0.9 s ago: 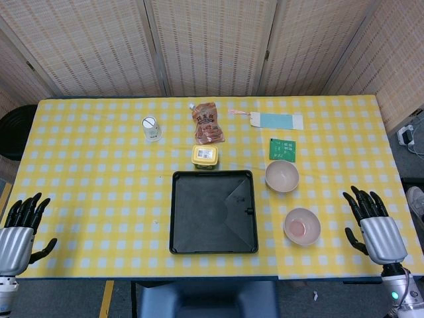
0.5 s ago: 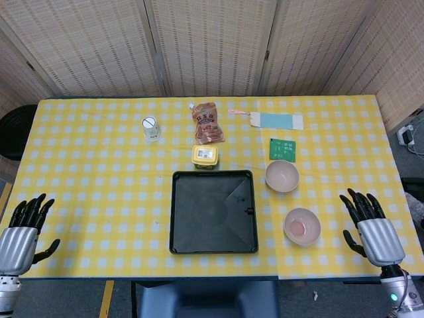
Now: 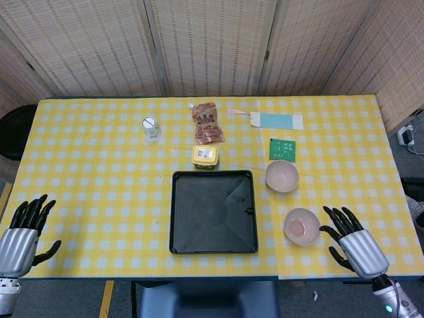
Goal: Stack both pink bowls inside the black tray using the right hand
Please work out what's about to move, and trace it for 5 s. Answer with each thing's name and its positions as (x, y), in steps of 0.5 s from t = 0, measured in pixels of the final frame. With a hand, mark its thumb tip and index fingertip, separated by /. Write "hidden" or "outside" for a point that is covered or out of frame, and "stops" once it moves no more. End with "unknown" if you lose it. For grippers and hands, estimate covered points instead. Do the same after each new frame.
pink bowl with reddish bottom: (302, 227) (302, 227) (302, 227) (300, 227) (296, 221) (258, 209) (224, 204) (216, 205) stops
left robot hand: (60, 241)/(54, 201) (60, 241)/(54, 201) (58, 240)/(52, 200) (58, 240)/(52, 200) (58, 240)/(52, 200) (53, 239)/(45, 198) (45, 236)/(34, 195) (41, 236)/(28, 195) (44, 237)/(32, 196) (52, 238)/(44, 197) (51, 237)/(42, 196)
right robot hand: (331, 248)/(320, 229) (320, 250)/(311, 237) (314, 247)/(307, 236) (311, 245)/(308, 239) (308, 240)/(306, 236) (272, 227)/(269, 222) (239, 218)/(234, 214) (231, 218)/(216, 204) (258, 211)/(244, 188) (292, 204)/(282, 182) (289, 198)/(283, 185)

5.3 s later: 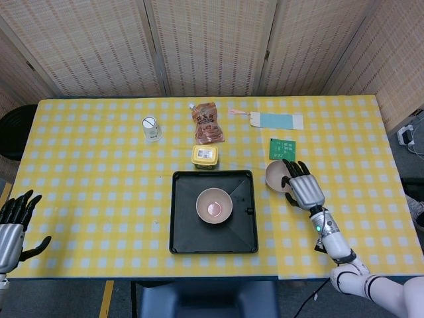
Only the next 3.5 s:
plain pale pink bowl: (282, 176) (279, 175) (263, 178) (227, 193) (213, 200) (212, 201) (213, 203) (214, 204)
right robot hand: (287, 194)/(283, 186) (285, 192)/(284, 189) (272, 195)/(271, 192) (242, 208)/(239, 205) (229, 215)/(226, 212) (227, 215)/(224, 213) (233, 214)/(224, 207) (288, 215)/(281, 190)

